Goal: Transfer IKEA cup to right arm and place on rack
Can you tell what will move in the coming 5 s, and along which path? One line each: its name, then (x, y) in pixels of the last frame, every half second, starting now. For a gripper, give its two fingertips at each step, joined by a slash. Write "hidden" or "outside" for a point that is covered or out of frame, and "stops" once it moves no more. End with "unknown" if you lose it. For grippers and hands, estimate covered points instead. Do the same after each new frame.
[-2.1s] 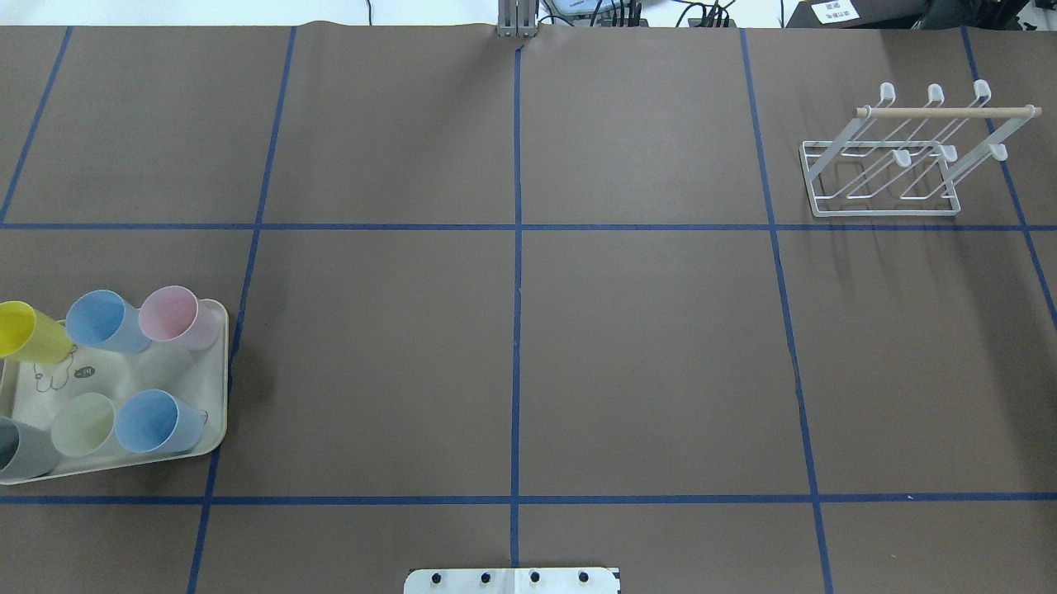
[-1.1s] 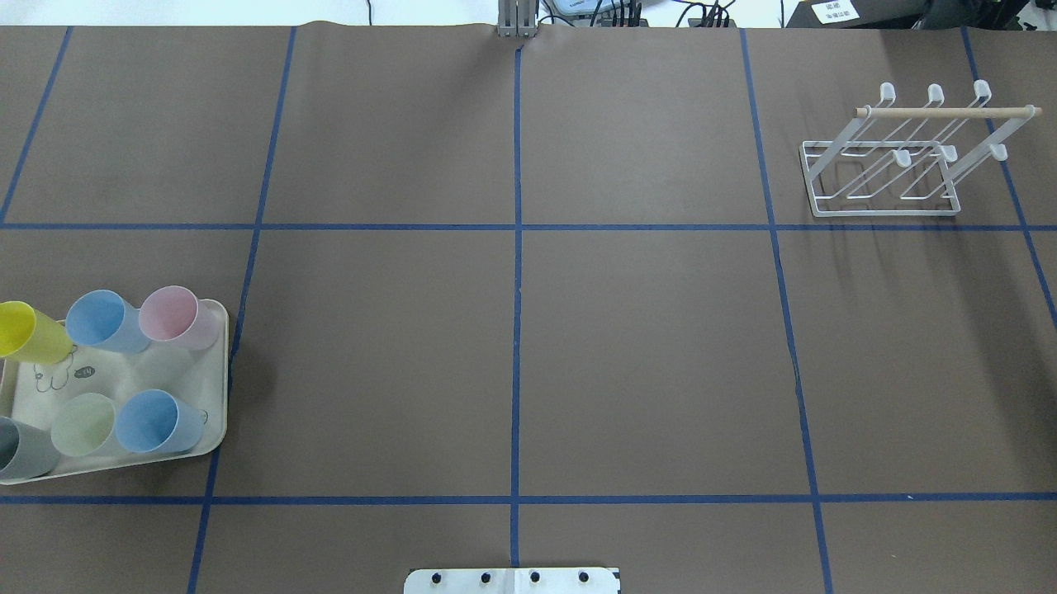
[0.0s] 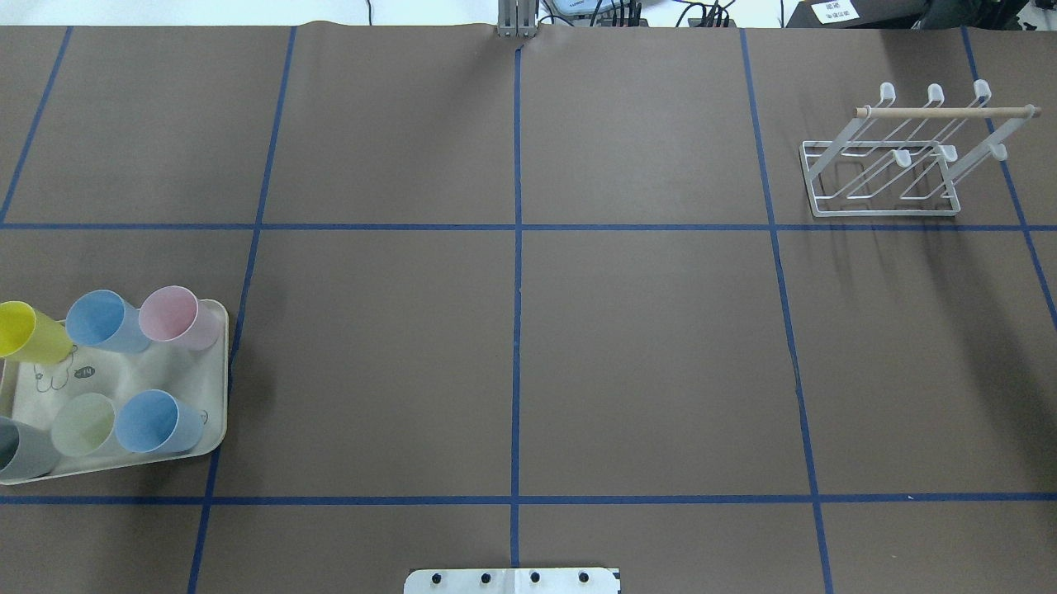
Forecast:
yellow cup: (28, 333) (28, 333) (28, 333) (28, 335) (22, 318) (2, 254) (39, 153) (141, 80) (256, 83) (344, 99) (417, 117)
robot's left gripper: outside outside outside/(10, 328) outside/(19, 340) outside outside outside (124, 106)/(124, 104) (259, 114)/(259, 112) (346, 126)/(346, 123) (423, 152)/(423, 150)
robot's right gripper: outside outside outside outside outside (1010, 86)/outside (873, 55)/(936, 69) (787, 38)/(840, 71) (717, 41)/(755, 94) (623, 62)/(644, 128) (552, 76)/(569, 149)

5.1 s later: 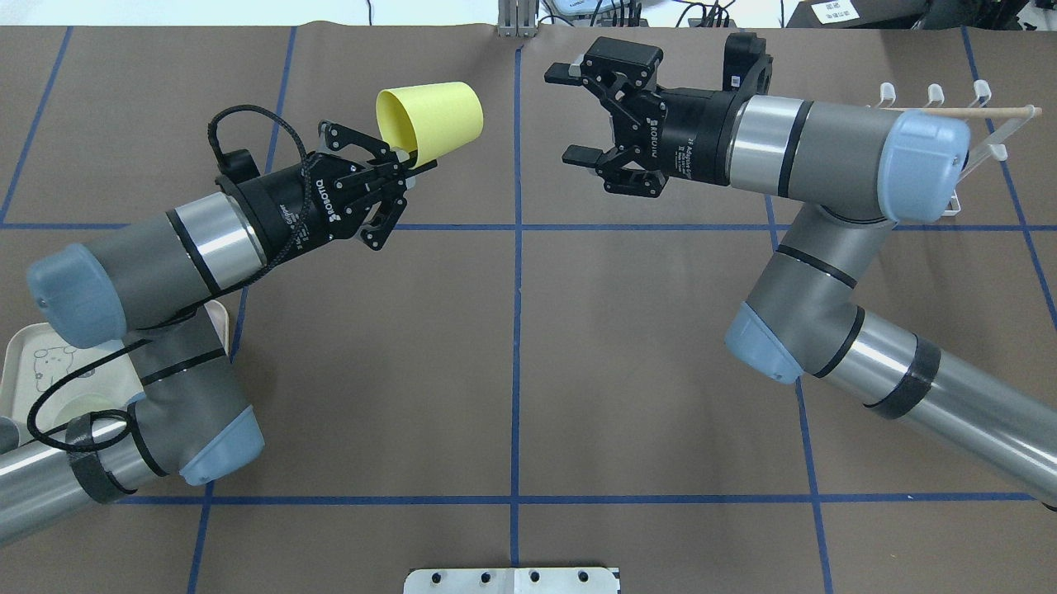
yellow cup: (429, 120) (478, 138) (493, 147) (502, 153) (504, 157) (514, 151) (601, 97) (757, 34) (904, 14) (1000, 23) (1002, 36)
robot's left gripper: (434, 157)/(434, 155) (485, 175)/(485, 173) (498, 182)/(497, 179) (508, 186)/(507, 184) (509, 193)/(506, 183) (507, 222)/(490, 160) (500, 234)/(485, 161) (492, 231)/(498, 168) (457, 229)/(494, 173) (403, 237)/(454, 191) (378, 239)/(433, 197)
robot's right gripper: (548, 77)/(564, 151) (528, 98)/(542, 171) (509, 103)/(525, 176) (505, 108)/(520, 179) (504, 113)/(518, 174) (510, 110)/(521, 161) (598, 44)/(609, 93) outside/(784, 28) outside outside (1008, 9)/outside

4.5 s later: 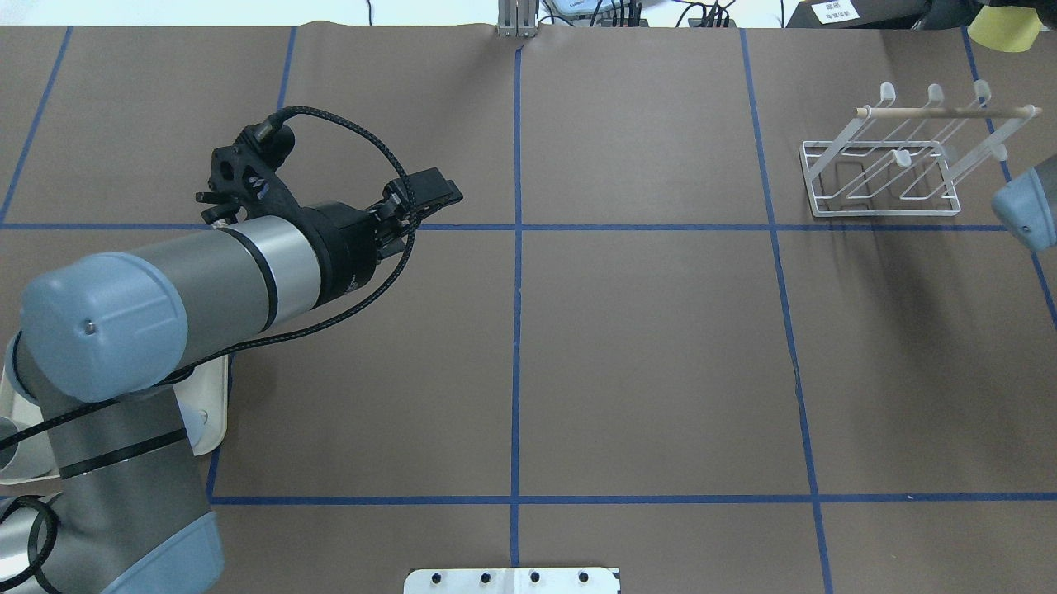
yellow cup: (1004, 23) (1002, 37) (1000, 51) (987, 71) (970, 93) (956, 111) stops
robot's left gripper: (401, 237)/(452, 192) (378, 239)/(432, 197) (373, 240)/(428, 199) (374, 240)/(428, 199) (373, 240)/(428, 199) (336, 218)/(397, 183) (162, 176)/(239, 160) outside/(81, 241) (7, 252)/(80, 253) (8, 275)/(79, 275) (41, 305)/(107, 304)
robot's right gripper: outside (1008, 10)/outside (983, 30)/(1038, 25) (969, 52)/(1023, 46) (956, 62)/(1028, 51) (968, 42)/(1038, 33) (932, 11)/(990, 25) (834, 13)/(888, 47) (748, 55)/(801, 91) (718, 68)/(771, 104) (710, 74)/(764, 109)

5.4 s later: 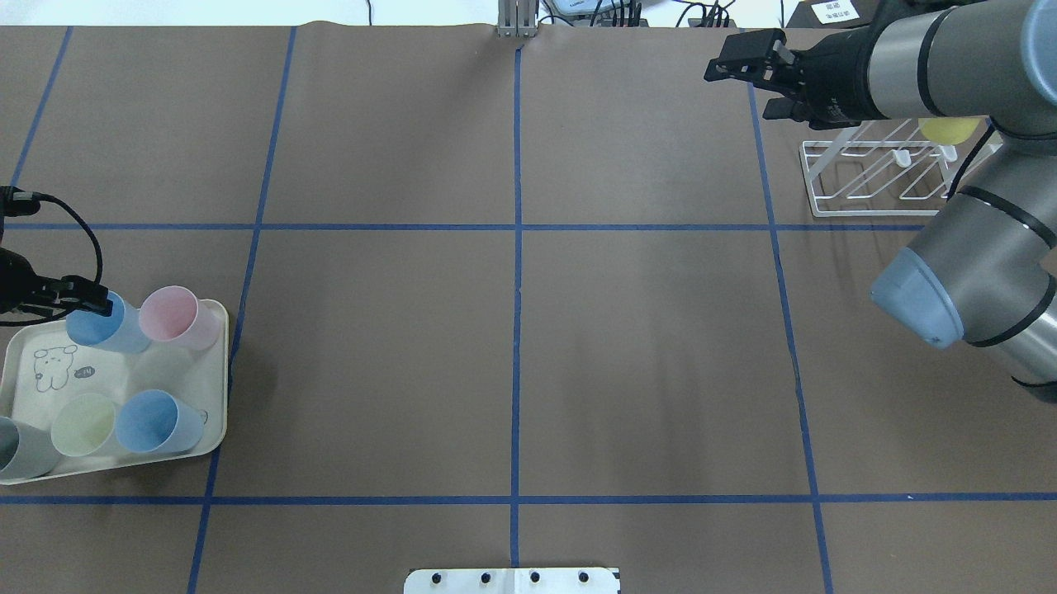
light blue cup: (107, 322) (107, 319) (72, 300) (93, 193) (192, 130) (325, 112) (457, 93) (489, 86) (488, 80) (502, 83) (521, 90)
robot's left gripper: (53, 311)/(108, 310) (75, 318)/(86, 318) (42, 309)/(43, 309) (31, 211)/(33, 210) (162, 108)/(163, 106) (323, 104)/(324, 102) (450, 125)/(450, 123) (479, 132)/(479, 129) (478, 127)/(477, 125) (496, 129)/(496, 126) (514, 134)/(514, 132)
robot's right gripper: (709, 74)/(762, 109) (709, 75)/(763, 110) (707, 71)/(761, 107) (695, 61)/(747, 103) (662, 27)/(709, 85) outside/(668, 62) outside/(635, 64) outside/(609, 83) (576, 12)/(591, 100) (561, 22)/(578, 108) (549, 22)/(567, 107)

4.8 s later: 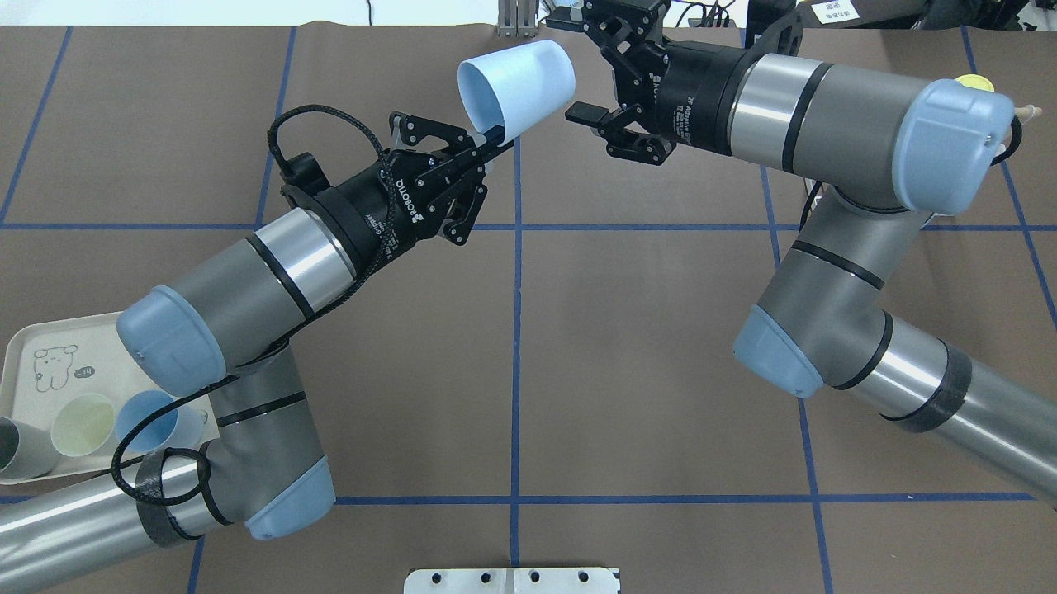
light blue cup: (515, 89) (530, 90) (540, 95) (546, 103) (527, 100) (538, 84) (642, 47) (763, 21) (910, 44) (1049, 89) (1052, 119)
robot's left gripper: (507, 135)/(507, 132) (522, 135)/(522, 132) (530, 138)/(529, 136) (538, 149)/(537, 147) (540, 156)/(535, 139) (535, 189)/(510, 112) (528, 188)/(502, 106) (512, 191)/(513, 119) (452, 160)/(480, 94) (418, 145)/(454, 84) (410, 144)/(447, 86)
robot's right gripper: (552, 21)/(569, 107) (547, 23)/(565, 109) (546, 27)/(564, 112) (544, 30)/(562, 114) (529, 37)/(543, 96) (538, 22)/(552, 81) outside/(638, 30) outside outside/(952, 9) outside outside

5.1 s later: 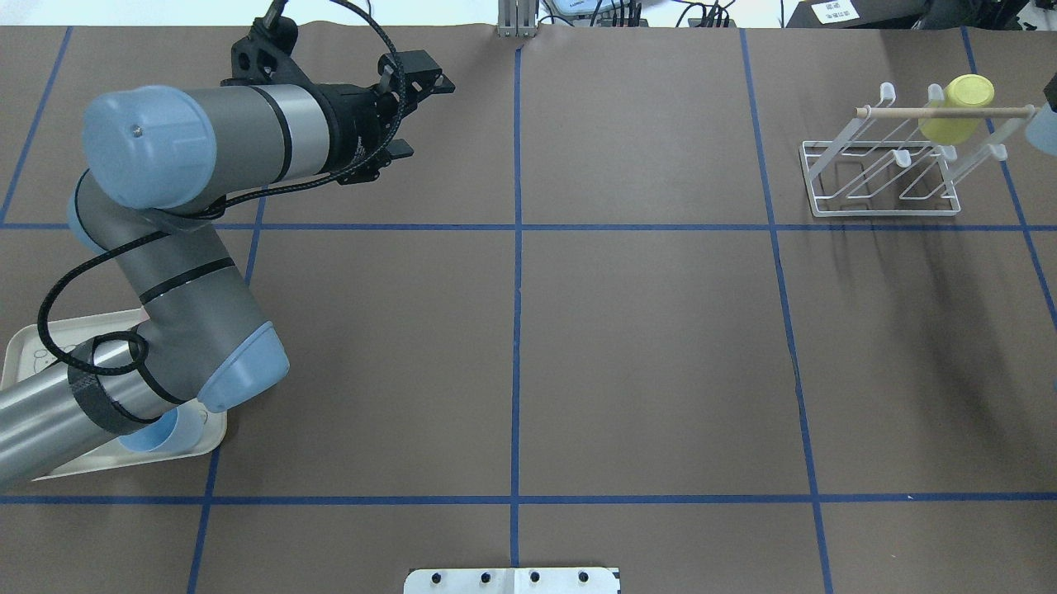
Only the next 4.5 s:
light blue cup: (1052, 124) (1036, 138) (1026, 133) (1019, 129) (1022, 124) (1020, 117) (1022, 113) (1030, 108) (1036, 109) (1035, 117)
robot's left gripper: (409, 144)/(447, 87) (407, 147)/(444, 90) (398, 155)/(435, 99) (397, 156)/(433, 100) (397, 155)/(434, 100) (398, 156)/(434, 101) (397, 156)/(434, 101) (397, 155)/(433, 100) (395, 155)/(432, 100) (390, 160)/(426, 106)
robot's right gripper: outside (1034, 86)/outside (1024, 93)/outside (1010, 89)/outside (1013, 82)/outside (1012, 72)/outside (1012, 70)/outside (1024, 62)/outside (1039, 56)/outside (1053, 60)/outside

